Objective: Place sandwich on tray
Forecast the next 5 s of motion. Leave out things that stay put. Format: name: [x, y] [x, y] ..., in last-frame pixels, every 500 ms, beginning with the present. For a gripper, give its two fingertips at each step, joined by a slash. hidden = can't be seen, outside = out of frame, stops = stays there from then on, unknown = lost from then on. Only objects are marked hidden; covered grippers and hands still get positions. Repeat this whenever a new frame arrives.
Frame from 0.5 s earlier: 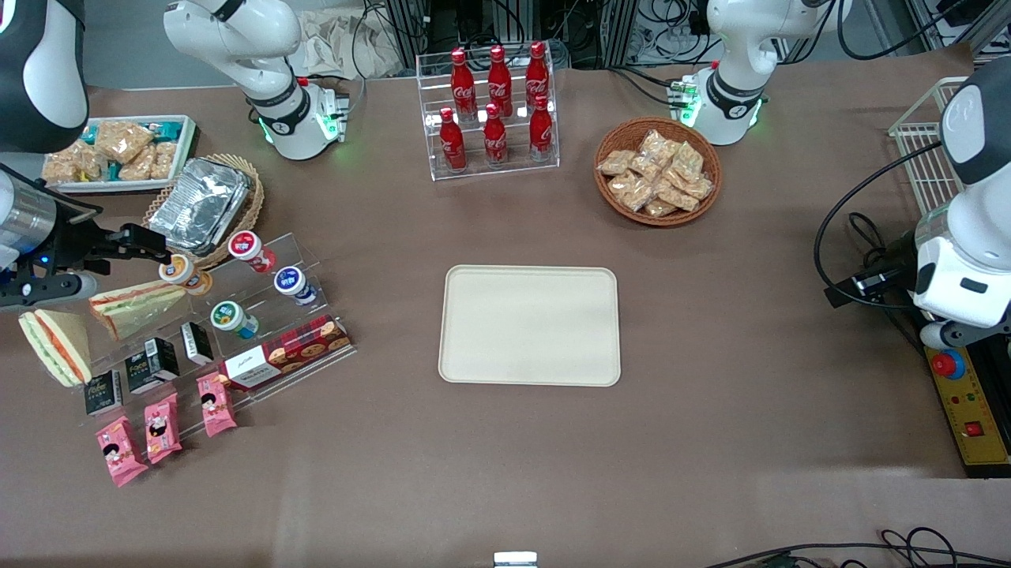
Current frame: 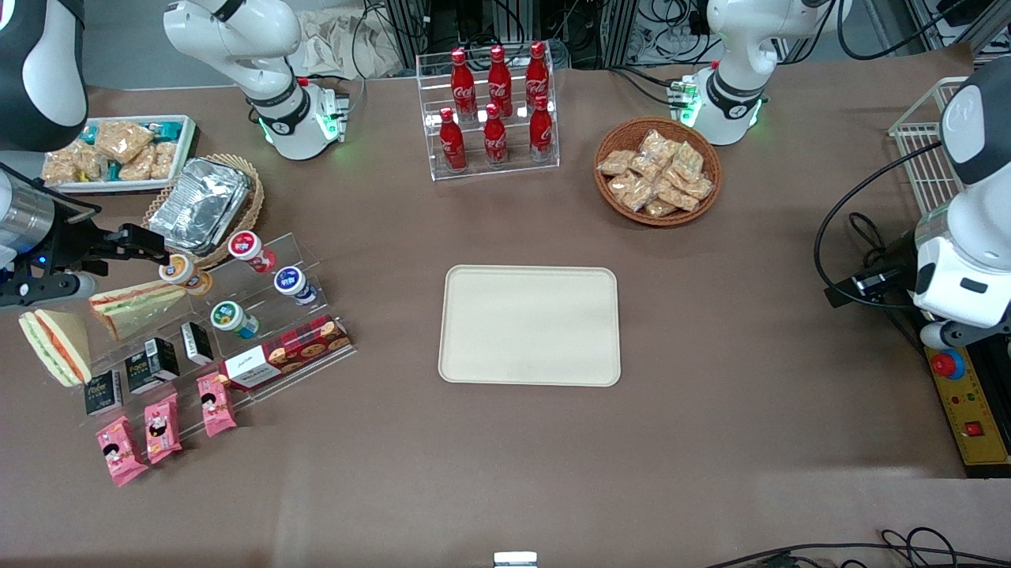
wrapped triangular sandwich: [58, 344] [58, 344] [58, 344] [58, 344] [58, 344] [58, 344] [58, 344] [58, 344] [59, 348] [50, 354] [74, 356]
gripper: [110, 269]/[166, 260] [84, 266]/[139, 260] [19, 264]/[75, 254] [9, 293]/[66, 273] [2, 321]/[58, 295] outside/[54, 308] [13, 339]/[64, 312] [34, 343]/[76, 320] [45, 340]/[66, 329] [36, 340]/[50, 333] [39, 348]/[53, 337]

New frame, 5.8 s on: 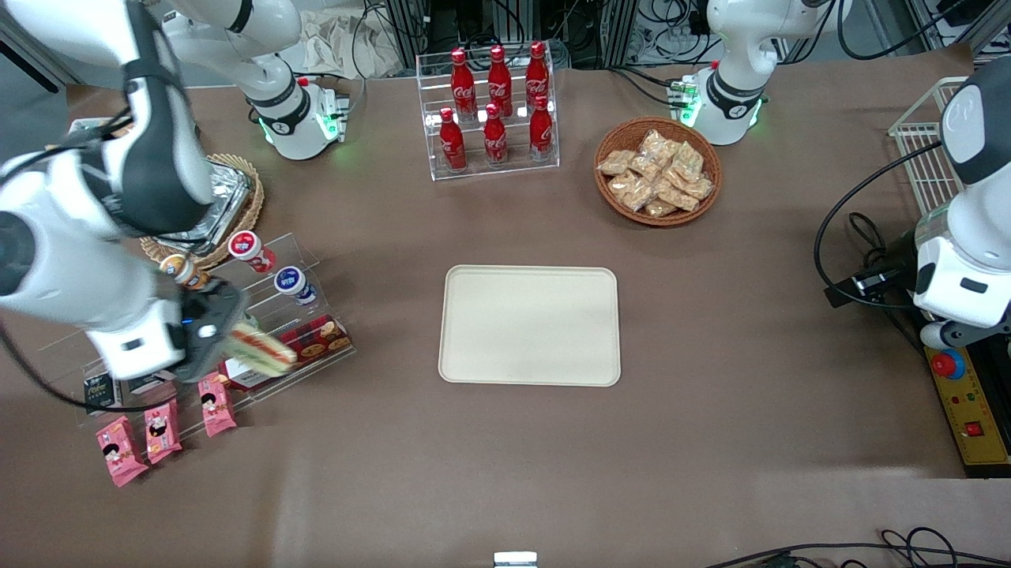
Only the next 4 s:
wrapped triangular sandwich: [258, 347] [366, 354] [444, 354] [500, 353] stops
gripper: [226, 341]/[235, 327] [334, 351]/[341, 336] [417, 350]/[423, 336] [479, 349]/[483, 337] [481, 360]/[486, 339] [481, 372]/[490, 340] [423, 386]/[445, 343] [298, 384]/[334, 340] [146, 352]/[196, 316]

